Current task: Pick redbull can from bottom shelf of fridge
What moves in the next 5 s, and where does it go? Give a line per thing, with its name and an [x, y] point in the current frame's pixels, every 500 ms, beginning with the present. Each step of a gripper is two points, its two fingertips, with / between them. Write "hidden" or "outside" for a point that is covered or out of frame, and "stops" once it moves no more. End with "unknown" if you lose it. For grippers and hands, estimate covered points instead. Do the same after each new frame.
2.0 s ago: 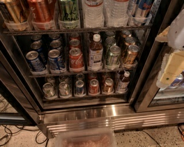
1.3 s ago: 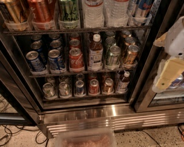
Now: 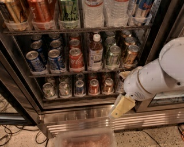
robot gripper: [119, 74]/[110, 118] [117, 79]/[107, 123] [110, 90]/[98, 132] [103, 96]/[89, 134] [101, 95]/[85, 131] [101, 94]/[86, 130] [101, 88]/[88, 121] [98, 83]/[84, 115] [94, 80]/[80, 111] [91, 79]/[77, 109] [88, 77]/[74, 106]

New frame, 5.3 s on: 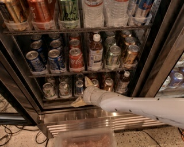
robot gripper: [86, 76]/[71, 105] [85, 76]/[71, 102] [84, 76]/[71, 98] [84, 76]/[72, 96] [85, 77]/[72, 95] [85, 77]/[72, 95] [85, 78]/[74, 92] [85, 78]/[75, 91] [82, 80]/[74, 89] stops

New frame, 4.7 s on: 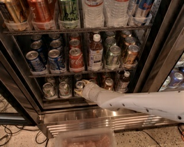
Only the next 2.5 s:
blue and silver Red Bull can: [80, 88] [79, 88] [80, 88] [80, 89] [83, 93] [85, 96]
blue and silver Red Bull can: [78, 80] [79, 80] [79, 81] [80, 83] [79, 86] [79, 88]
robot gripper: [82, 80]/[74, 90] [81, 80]/[74, 89] [81, 79]/[74, 90] [81, 80]/[75, 90] [84, 83]/[77, 95] [85, 86]/[79, 98]

